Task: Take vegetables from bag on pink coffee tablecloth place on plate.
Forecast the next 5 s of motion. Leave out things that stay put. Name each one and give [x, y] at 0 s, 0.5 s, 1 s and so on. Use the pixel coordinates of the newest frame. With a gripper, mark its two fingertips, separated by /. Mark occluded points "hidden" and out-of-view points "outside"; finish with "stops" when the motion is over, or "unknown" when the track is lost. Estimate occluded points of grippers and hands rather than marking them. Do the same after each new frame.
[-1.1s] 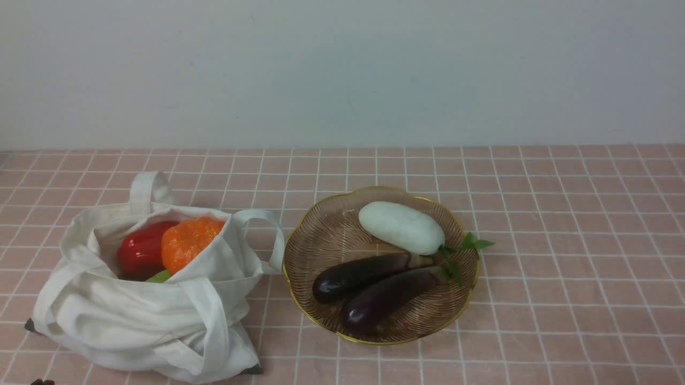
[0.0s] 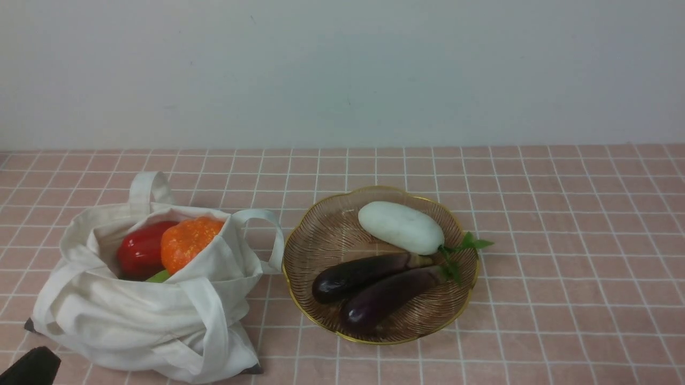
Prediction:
small orange pumpkin: [193, 246] [193, 246] [193, 246] [193, 246] [193, 246] [203, 250] [196, 238] [232, 176] [304, 176] [375, 233] [365, 234]
robot's left gripper: [53, 367]/[53, 367] outside [119, 218]/[120, 218] [162, 216]/[164, 216] [145, 233]/[186, 237] [171, 253]/[215, 253] [178, 246]/[207, 247] [133, 164]/[167, 169] [355, 174]/[386, 184] [350, 217]/[377, 229] [333, 209]/[371, 225]

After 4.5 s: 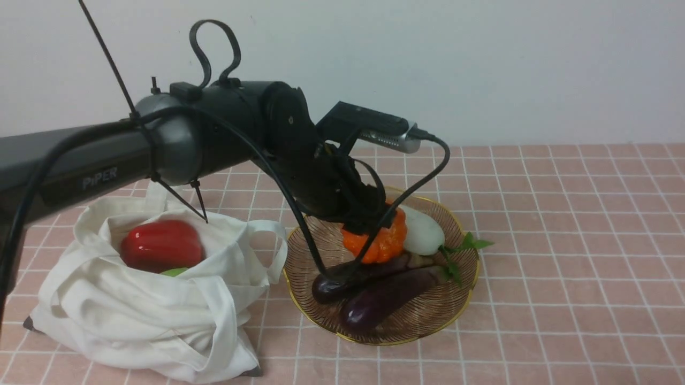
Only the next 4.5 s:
small orange pumpkin: [375, 233] [365, 234] [355, 235] [347, 235] stops
robot's left gripper: [350, 217]/[377, 229] [333, 209]/[371, 225] [286, 67]/[286, 67] [154, 119]/[154, 119] [59, 145]/[59, 145] outside outside stops

